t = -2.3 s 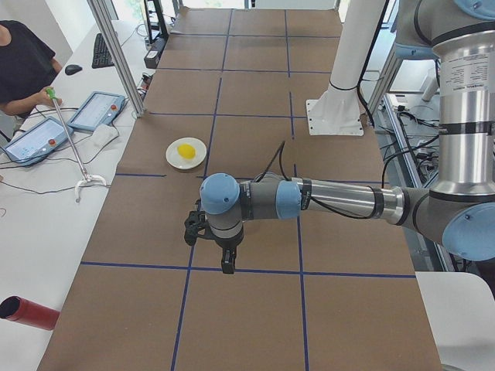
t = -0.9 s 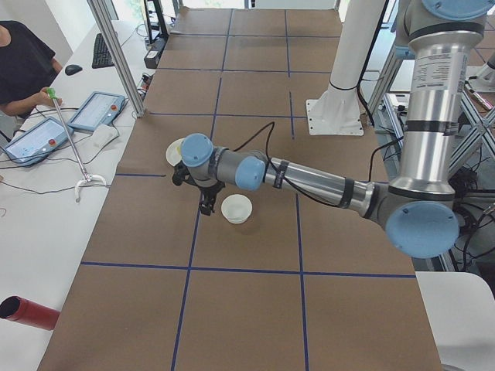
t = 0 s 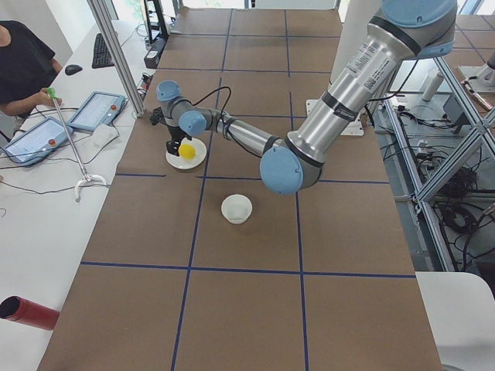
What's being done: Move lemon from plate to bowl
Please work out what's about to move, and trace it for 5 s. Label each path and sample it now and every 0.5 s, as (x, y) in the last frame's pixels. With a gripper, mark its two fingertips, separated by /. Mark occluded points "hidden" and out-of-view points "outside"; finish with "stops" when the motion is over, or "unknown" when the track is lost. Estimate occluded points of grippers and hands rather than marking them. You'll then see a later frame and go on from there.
yellow lemon: (186, 151) (186, 151) (186, 151) (186, 151) (184, 149) (181, 146) (192, 157) (212, 178) (233, 199) (237, 207) (241, 214)
robot's left gripper: (178, 156)/(189, 141) (173, 154)/(184, 141) (178, 155)/(188, 142) (182, 158)/(192, 145) (184, 161)/(193, 148) (183, 157)/(189, 147) (187, 157)/(193, 146) (216, 185)/(222, 173) (233, 209)/(238, 197) (235, 213)/(240, 200) (234, 216)/(241, 198)

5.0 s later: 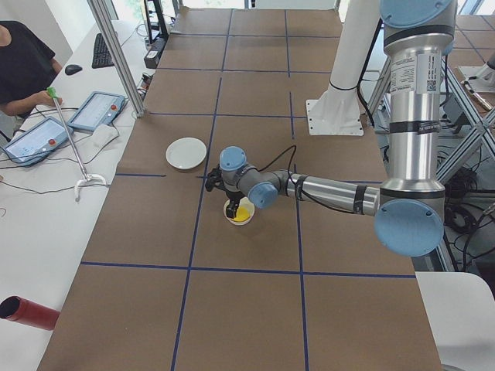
robot's left gripper: (234, 216)/(241, 198) (239, 219)/(249, 200) (236, 257)/(249, 235) (232, 269)/(240, 242) (238, 278)/(244, 249) (242, 282)/(247, 253) (247, 279)/(251, 250) (247, 272)/(250, 244) (246, 268)/(249, 240) (246, 263)/(249, 235) (246, 264)/(249, 235)

